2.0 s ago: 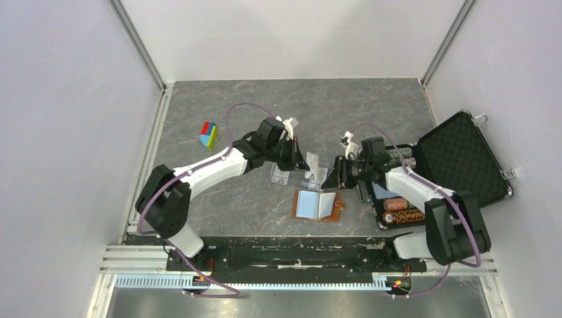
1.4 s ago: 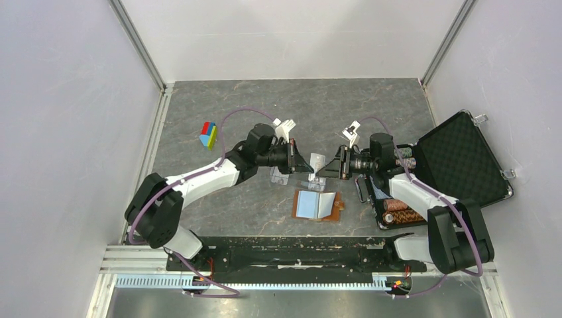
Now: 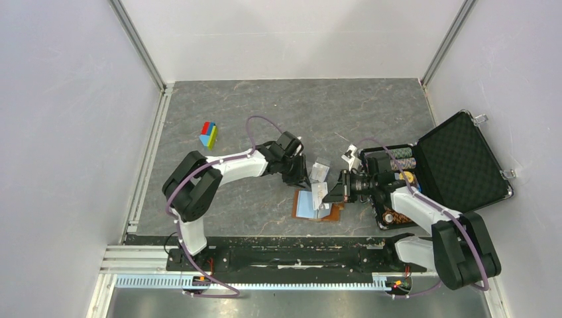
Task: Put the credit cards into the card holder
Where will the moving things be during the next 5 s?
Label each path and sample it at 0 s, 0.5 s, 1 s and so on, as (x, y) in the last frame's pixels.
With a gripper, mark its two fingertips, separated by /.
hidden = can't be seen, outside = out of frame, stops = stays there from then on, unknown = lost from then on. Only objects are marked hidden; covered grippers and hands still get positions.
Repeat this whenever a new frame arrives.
silver credit card: (320, 195) (324, 198) (323, 204) (322, 206) (321, 206) (320, 203) (320, 202) (322, 203) stops
robot's left gripper: (306, 186)/(310, 185) (299, 189)/(301, 189) (294, 200)/(294, 200) stops

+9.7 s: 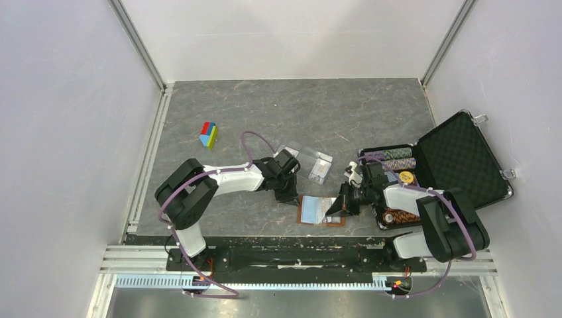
silver credit card: (324, 209) (322, 209) (320, 209) (315, 209) (310, 208) stops
robot's left gripper: (299, 203)/(299, 203) (299, 203)/(299, 203) (299, 204)/(299, 204) (300, 203)/(300, 203) (301, 200)/(301, 200) (291, 203)/(292, 202) (296, 205)/(296, 205) (293, 200)/(296, 200) (303, 198)/(309, 196) (300, 202)/(308, 199) (304, 203)/(307, 202)
robot's right gripper: (326, 215)/(326, 215) (323, 212)/(323, 212) (319, 209)/(325, 212) (322, 209)/(326, 210) (313, 209)/(313, 210) (309, 204)/(319, 207) (315, 211)/(316, 211) (309, 208)/(315, 209) (313, 201)/(318, 201) (319, 211)/(319, 211) (319, 211)/(319, 211)

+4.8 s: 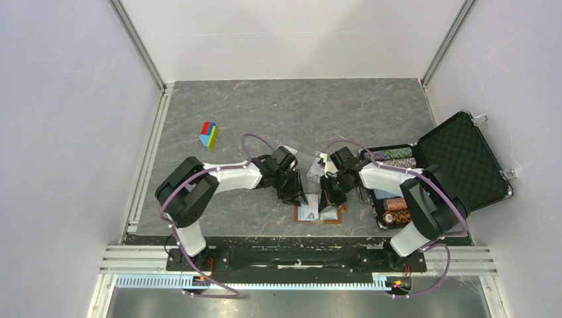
brown card holder with blue sleeves: (318, 209) (318, 209) (318, 209) (316, 208) (302, 205) stops
robot's left gripper: (301, 204)/(307, 202) (304, 203)/(308, 202) (312, 196)/(315, 195) (308, 201)/(308, 201) (296, 196)/(304, 195) (313, 203)/(321, 202) (317, 202)/(326, 202) (314, 170)/(321, 169) (310, 156)/(315, 155) (307, 170)/(312, 170) (308, 169)/(311, 169)
robot's right gripper: (319, 211)/(319, 211) (319, 211)/(319, 211) (319, 211)/(319, 211) (318, 209)/(318, 209) (313, 195)/(315, 195) (320, 185)/(323, 186) (320, 184)/(333, 184) (319, 168)/(335, 169) (324, 170)/(331, 172) (324, 168)/(325, 169) (323, 168)/(324, 168)

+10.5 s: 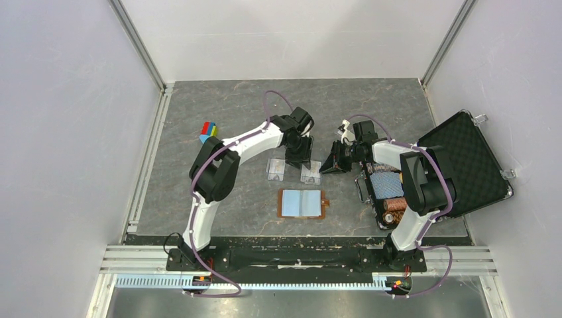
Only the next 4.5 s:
robot's left gripper: (301, 168)/(310, 168) (308, 171)/(308, 171) (309, 169)/(309, 169) (314, 166)/(315, 166) (320, 169)/(322, 169) (315, 169)/(321, 169) (298, 169)/(308, 168) (303, 172)/(312, 172) (313, 170)/(319, 169) (316, 169)/(319, 168)

